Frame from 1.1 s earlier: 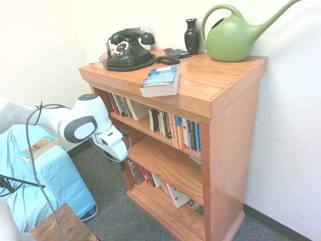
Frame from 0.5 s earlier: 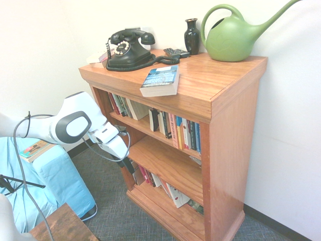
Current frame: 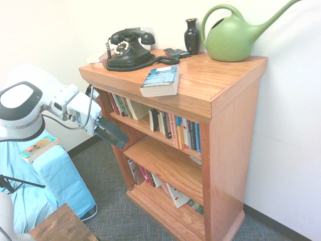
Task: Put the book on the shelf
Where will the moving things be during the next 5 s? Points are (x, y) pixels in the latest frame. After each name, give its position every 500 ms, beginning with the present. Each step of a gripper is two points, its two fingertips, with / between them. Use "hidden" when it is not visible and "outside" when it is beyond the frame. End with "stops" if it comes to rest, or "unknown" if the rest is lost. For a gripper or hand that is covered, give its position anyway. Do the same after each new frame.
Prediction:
thick blue paperback book: (160, 81) (160, 81) (160, 81) (160, 81) (160, 81) (153, 78) (140, 73) (132, 85) (127, 108) (122, 131) (122, 133)
gripper: (130, 133)/(126, 141) (145, 79)/(149, 102) (155, 79)/(158, 101) (167, 75)/(168, 97) (167, 77)/(167, 97) (168, 82)/(168, 92) (162, 82)/(162, 86) (103, 107)/(103, 110) (84, 149)/(82, 149) (119, 151)/(116, 151) (124, 149)/(121, 149)

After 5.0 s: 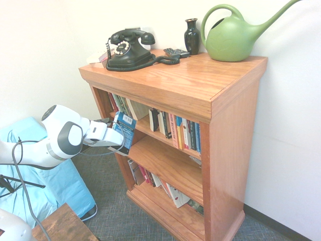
thick blue paperback book: (122, 133) (122, 124) (127, 116) (129, 117) (132, 116) (135, 114) (138, 112) (140, 111) stops
gripper: (124, 149)/(121, 149) (123, 140)/(121, 139) (128, 130)/(126, 129) (131, 132)/(128, 131) (134, 128)/(131, 128) (135, 124)/(132, 124) (136, 121)/(133, 120) (137, 118)/(135, 118) (138, 117)/(136, 117) (138, 117)/(136, 117) (140, 118)/(133, 118)

